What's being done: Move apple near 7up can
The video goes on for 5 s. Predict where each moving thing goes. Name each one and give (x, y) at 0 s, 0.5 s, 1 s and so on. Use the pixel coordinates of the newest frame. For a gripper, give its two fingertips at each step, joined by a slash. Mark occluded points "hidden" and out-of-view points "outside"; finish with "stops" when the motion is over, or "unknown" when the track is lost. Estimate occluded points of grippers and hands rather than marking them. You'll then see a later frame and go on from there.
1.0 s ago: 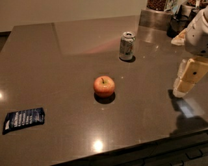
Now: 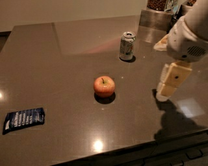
red apple: (104, 87) (104, 87) (104, 87) (104, 87) (104, 87) (104, 87) (110, 82) (118, 74) (126, 69) (130, 63) (131, 61)
robot gripper: (161, 98)/(155, 48) (140, 103)/(136, 54) (121, 106)/(122, 61) (108, 106)/(112, 68) (103, 103)/(108, 73) (98, 100)/(103, 78) (102, 92)/(107, 74) (110, 83)/(115, 67) (117, 77)/(123, 61) (120, 70)/(126, 56) (122, 67)/(127, 54)

